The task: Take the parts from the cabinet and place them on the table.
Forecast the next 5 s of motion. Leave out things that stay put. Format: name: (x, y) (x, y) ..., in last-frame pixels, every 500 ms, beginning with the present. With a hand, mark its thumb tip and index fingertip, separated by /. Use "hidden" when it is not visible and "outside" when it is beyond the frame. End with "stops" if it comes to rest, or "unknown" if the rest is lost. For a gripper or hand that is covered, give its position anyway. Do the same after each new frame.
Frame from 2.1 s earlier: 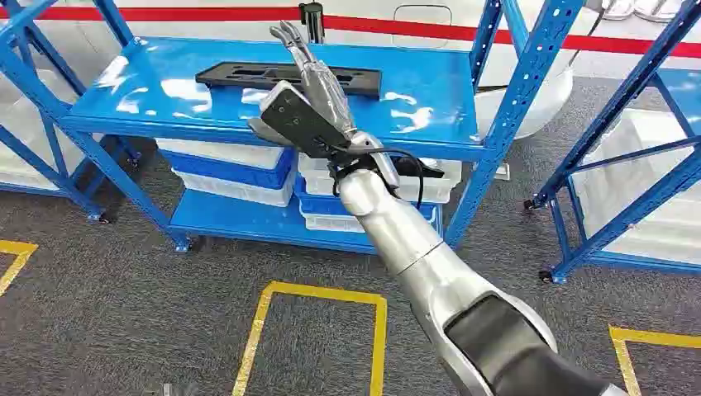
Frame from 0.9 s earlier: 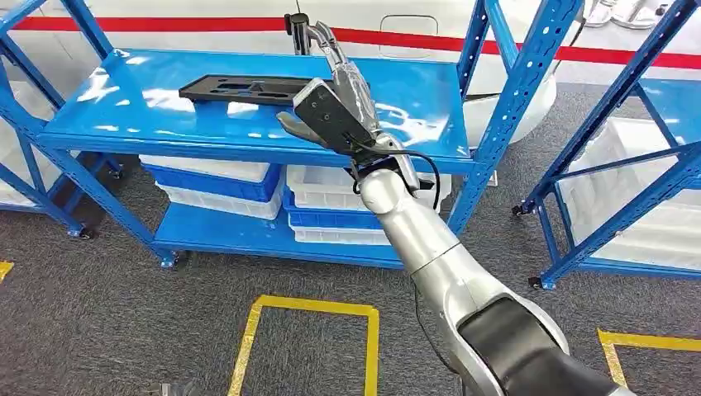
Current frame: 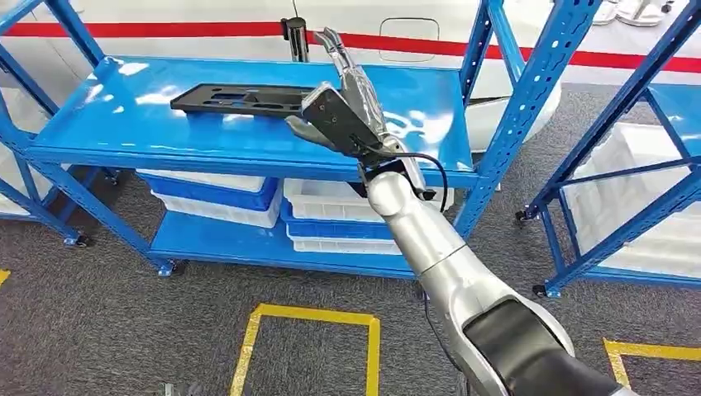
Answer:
black plastic license plate holder: (271, 102) (287, 110) (268, 128) (276, 145) (275, 165) (277, 178) (281, 179) (285, 179) stops
right robot hand: (286, 119)/(314, 34) (291, 120)/(318, 37) (299, 125)/(330, 45) (304, 126)/(336, 48) (305, 125)/(336, 45) (295, 138)/(318, 57) (283, 173)/(286, 93) (271, 209)/(255, 129) (268, 219)/(247, 143) (271, 211)/(255, 142) (285, 214)/(270, 151)

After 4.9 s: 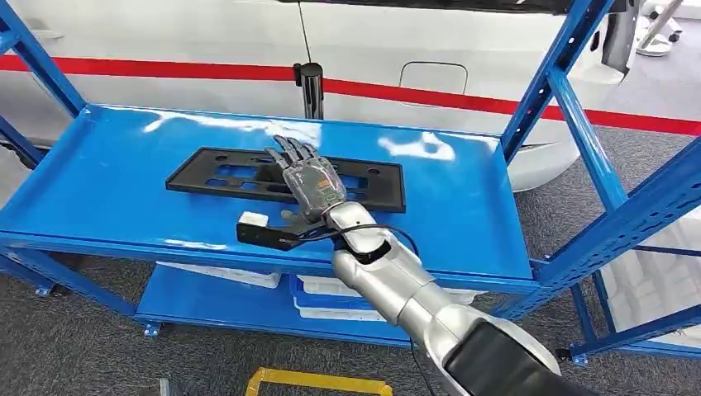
black plastic license plate holder: (287, 179) (287, 179) (287, 179) (287, 179) (294, 182) (258, 147) (239, 113) (232, 55) (246, 42) (266, 35) (273, 33)
right robot hand: (282, 213)/(266, 150) (297, 216)/(284, 155) (314, 210)/(302, 149) (334, 205)/(324, 155) (344, 201)/(336, 177) (334, 191)/(326, 162) (333, 177)/(326, 141) (357, 142)/(352, 101) (355, 140)/(357, 103) (349, 131)/(360, 96) (354, 130)/(364, 95)
left robot hand: outside outside outside outside outside outside outside (192, 357)/(176, 352) (222, 384)/(197, 374) (228, 378)/(205, 370) (228, 370)/(202, 372)

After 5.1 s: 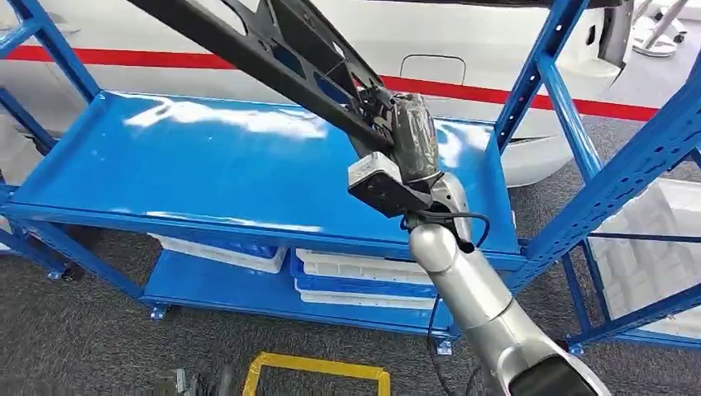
black plastic license plate holder: (274, 33) (315, 45) (357, 51) (369, 53) (381, 56) (387, 56) (385, 56) (384, 57) (383, 58) (379, 61) (377, 62)
right robot hand: (355, 130)/(365, 95) (365, 130)/(378, 106) (380, 132)/(398, 122) (389, 146)/(408, 137) (392, 150)/(413, 142) (393, 152)/(416, 144) (391, 151)/(415, 142) (391, 150)/(414, 141) (391, 151)/(413, 142) stops
left robot hand: (228, 369)/(202, 372) (227, 373)/(204, 362) (228, 373)/(207, 361) (233, 371)/(211, 359) (234, 370)/(211, 360) (232, 373)/(210, 362) (227, 380)/(207, 367) (225, 385)/(204, 373) stops

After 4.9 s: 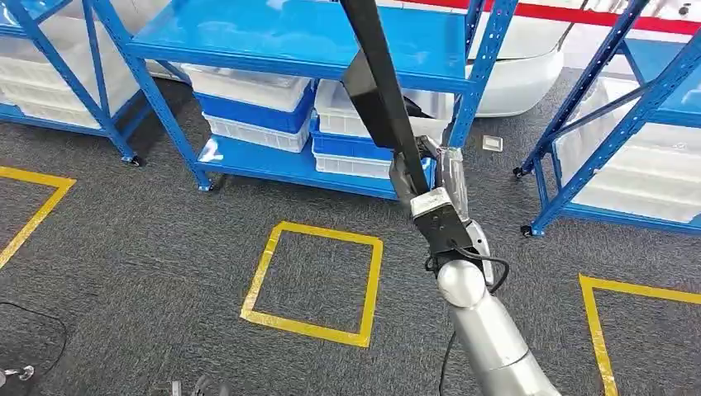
black plastic license plate holder: (376, 63) (381, 59) (378, 61) (374, 64) (390, 69) (407, 75) (414, 70) (418, 66) stops
right robot hand: (396, 154)/(414, 143) (392, 151)/(413, 141) (393, 152)/(412, 143) (393, 157)/(412, 148) (405, 166)/(426, 157) (417, 175)/(439, 166) (411, 174)/(437, 167) (406, 172)/(434, 168) (407, 172)/(435, 168) (411, 174)/(438, 166) (411, 171)/(438, 161)
left robot hand: (225, 388)/(205, 376) (222, 387)/(201, 378) (227, 384)/(205, 376) (242, 383)/(223, 374) (254, 385)/(235, 371) (266, 386)/(247, 368) (279, 386)/(264, 366) (288, 388)/(276, 367) (292, 392)/(282, 371) (290, 393)/(279, 374) (285, 392)/(274, 374)
human hand on the right: outside outside outside (21, 171)/(17, 181) (61, 149)/(56, 160) (101, 127)/(95, 140) (150, 113)/(144, 125) (194, 105)/(189, 117) (230, 105)/(225, 116) (272, 101)/(266, 111) outside

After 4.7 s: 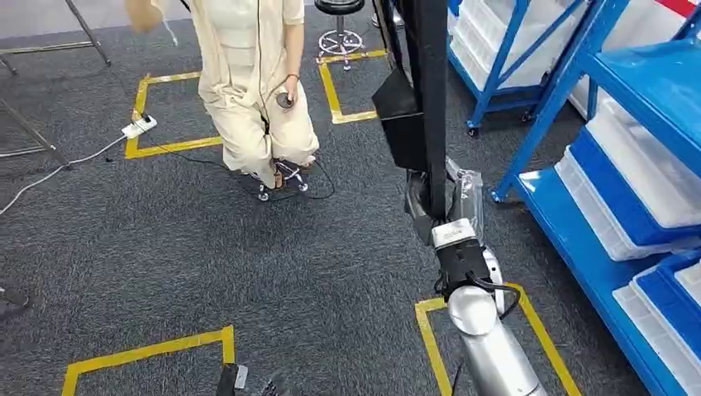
black plastic license plate holder: (418, 68) (416, 62) (414, 57) (398, 57) (380, 51) (361, 41) (343, 31) (328, 46) (332, 44) (353, 36) (359, 33)
right robot hand: (413, 175)/(439, 164) (409, 169)/(437, 160) (405, 163)/(435, 155) (396, 164)/(422, 154) (383, 157)/(408, 145) (368, 145)/(392, 132) (353, 133)/(377, 119) (349, 143)/(370, 128) (352, 147)/(374, 132) (358, 143)/(385, 131) (359, 139)/(389, 129)
left robot hand: (287, 393)/(276, 374) (284, 392)/(273, 375) (282, 392)/(269, 375) (278, 392)/(267, 374) (274, 388)/(263, 372) (272, 382)/(259, 369) (269, 375)/(254, 366) (270, 377)/(252, 366) (271, 383)/(255, 371) stops
human hand on the right: (290, 98)/(285, 108) outside outside (422, 104)/(417, 114) (445, 113)/(440, 123) (484, 128)/(479, 138) (524, 143)/(517, 153) (577, 175)/(568, 184) (620, 201)/(609, 209) (671, 237)/(658, 246) (675, 240)/(665, 250)

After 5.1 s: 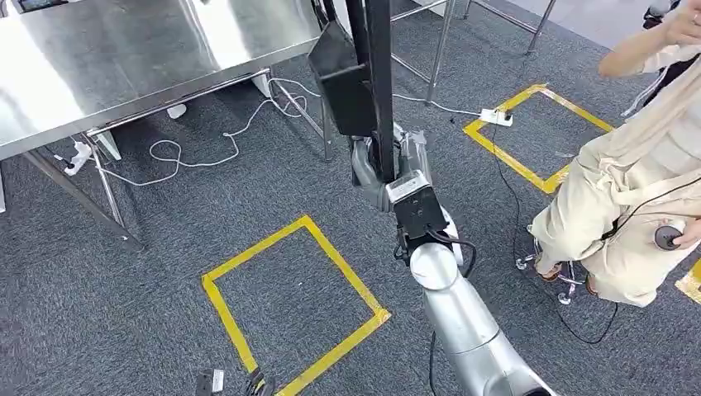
black plastic license plate holder: (359, 33) (365, 39) (373, 45) (385, 52) (396, 58) (404, 58) (405, 50) (398, 48) (399, 44) stops
right robot hand: (358, 139)/(389, 129) (364, 147)/(395, 137) (371, 156)/(401, 145) (378, 163)/(410, 156) (386, 169)/(418, 164) (391, 168)/(423, 163) (388, 160)/(421, 156) (386, 158)/(418, 154) (383, 154)/(416, 151) stops
left robot hand: (273, 382)/(259, 369) (275, 383)/(260, 370) (276, 385)/(262, 371) (277, 387)/(264, 374) (278, 389)/(266, 375) (274, 388)/(263, 373) (268, 392)/(255, 381) (265, 392)/(252, 381) (261, 394)/(248, 385) (260, 393)/(243, 387) (265, 391)/(241, 389)
human hand on the right: (676, 242)/(666, 252) (684, 251)/(674, 261) (690, 259)/(680, 269) outside outside outside outside outside outside outside outside

